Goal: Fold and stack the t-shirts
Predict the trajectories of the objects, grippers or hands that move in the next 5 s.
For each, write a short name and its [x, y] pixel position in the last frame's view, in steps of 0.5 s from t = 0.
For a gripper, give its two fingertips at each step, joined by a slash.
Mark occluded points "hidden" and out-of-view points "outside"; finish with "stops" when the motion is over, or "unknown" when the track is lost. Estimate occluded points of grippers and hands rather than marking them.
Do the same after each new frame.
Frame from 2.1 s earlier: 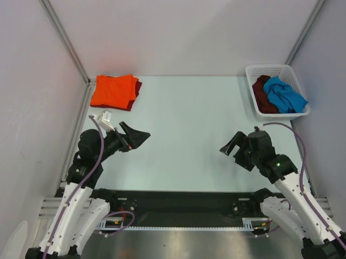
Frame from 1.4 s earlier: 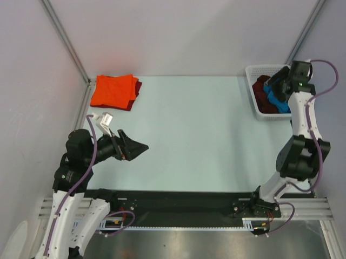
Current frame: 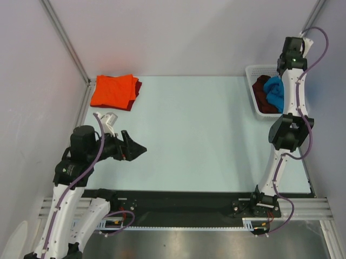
blue t-shirt: [283, 95] [283, 101] [282, 106] [262, 110] [178, 109] [187, 110] [187, 110] [187, 110] [185, 110] [183, 122] [182, 144]
robot's left gripper: [133, 146]/[146, 148] [133, 149]/[146, 152] [130, 146]/[142, 150] [124, 145]/[137, 150] [109, 142]/[125, 144] [138, 130]/[153, 124] [144, 117]/[157, 111] [146, 122]/[159, 117] [151, 121]/[151, 121] [120, 98]/[120, 98] [124, 133]/[140, 129]
robot's right gripper: [289, 73]/[289, 73] outside outside [241, 51]/[241, 51] [167, 108]/[181, 109] [203, 109]/[214, 110] [207, 110]/[217, 110] [213, 112]/[217, 112] [217, 108]/[217, 108] [234, 90]/[234, 90] [217, 97]/[233, 100]

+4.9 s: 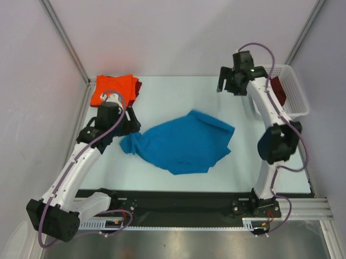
robot's left gripper: [125, 128]/[139, 124] [116, 141]/[131, 135] [118, 151]/[130, 144] [116, 153]/[127, 147] [114, 153]/[124, 147] [116, 149]/[126, 145] [118, 150]/[127, 145] [118, 151]/[128, 146] [118, 151]/[127, 147] [117, 152]/[127, 148] [118, 154]/[127, 150]
robot's right gripper: [219, 91]/[234, 94] [208, 126]/[214, 124] [202, 167]/[214, 165] [202, 173]/[210, 172] [210, 160]/[210, 160] [212, 132]/[221, 133] [214, 146]/[223, 147] [213, 145]/[216, 146] [220, 150]/[220, 150] [202, 138]/[206, 139] [217, 153]/[219, 153]

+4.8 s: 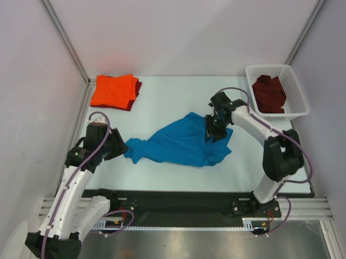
robot's left gripper: [117, 152]/[127, 147] [119, 155]/[128, 151] [119, 157]/[128, 153] [119, 158]/[128, 153] [119, 157]/[129, 153] [120, 157]/[130, 152] [119, 157]/[130, 152] [123, 162]/[131, 156] [124, 158]/[129, 153] [123, 160]/[129, 154] [120, 148]/[120, 148]
robot's right gripper: [206, 141]/[213, 141] [215, 166]/[223, 167] [212, 155]/[216, 155] [205, 135]/[211, 135] [207, 140]/[215, 141] [204, 143]/[210, 145] [209, 143]/[209, 143] [213, 140]/[213, 140] [216, 140]/[216, 140] [217, 139]/[217, 139] [219, 138]/[219, 138]

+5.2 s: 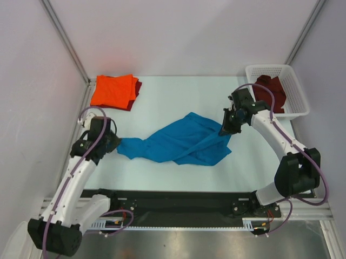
blue t-shirt: [182, 142] [181, 142] [180, 143] [180, 143] [180, 143] [180, 143] [170, 136] [169, 126] [179, 114] [168, 67] [146, 75]
robot's left gripper: [118, 141]/[118, 141] [103, 166]/[113, 152] [108, 172]/[113, 165] [109, 173]/[112, 168] [109, 174]/[112, 169] [111, 168]/[111, 168] [94, 125]/[94, 125] [67, 56]/[67, 56] [79, 39]/[79, 39] [92, 6]/[92, 6] outside
robot's right gripper: [220, 134]/[220, 134] [221, 135]/[221, 135] [221, 138]/[221, 138] [220, 141]/[220, 141] [220, 140]/[220, 140] [221, 141]/[221, 141] [225, 119]/[225, 119] [255, 73]/[255, 73] [257, 69]/[257, 69] [254, 47]/[254, 47] [264, 45]/[264, 45]

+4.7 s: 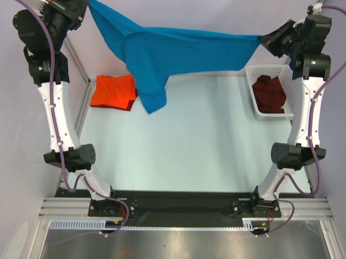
blue t-shirt: [164, 52] [137, 87] [135, 140] [174, 144] [180, 133] [183, 128] [183, 128] [184, 133] [184, 136] stops
robot's left gripper: outside [41, 6]/[41, 6] [33, 51]/[33, 51] [136, 71]/[136, 71] [147, 71]/[147, 71] [151, 75]/[151, 75] [148, 76]/[148, 76] [147, 92]/[147, 92] [144, 112]/[144, 112] [142, 117]/[142, 117] [138, 121]/[138, 121]
robot's right gripper: [260, 39]/[260, 39] [266, 60]/[266, 60] [260, 95]/[260, 95] [237, 92]/[237, 92] [230, 97]/[230, 97] [242, 84]/[242, 84] [241, 87]/[241, 87] [243, 96]/[243, 96] [245, 108]/[245, 108] [247, 112]/[247, 112] [246, 117]/[246, 117]

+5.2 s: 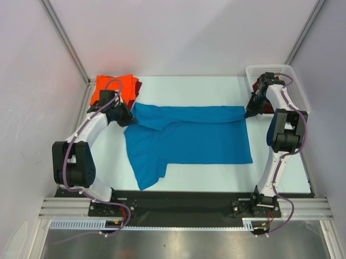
blue t-shirt: [183, 139] [183, 139] [183, 139] [183, 139] [183, 139] [182, 140] [177, 145] stops
robot's left gripper: [138, 122]/[138, 122] [137, 125]/[137, 125] [137, 131]/[137, 131] [127, 126]/[130, 123] [131, 133]/[133, 132] [128, 137]/[130, 135] [119, 146]/[122, 144] [117, 126]/[120, 125] [136, 115]/[137, 114] [133, 120]/[135, 118] [133, 120]/[134, 119]
robot's right gripper: [246, 117]/[246, 117] [245, 121]/[245, 121] [245, 121]/[246, 121] [238, 117]/[250, 119] [205, 128]/[214, 127] [201, 146]/[208, 145] [202, 149]/[211, 148] [223, 108]/[229, 109] [226, 112]/[234, 114] [227, 110]/[235, 114] [231, 112]/[234, 114]

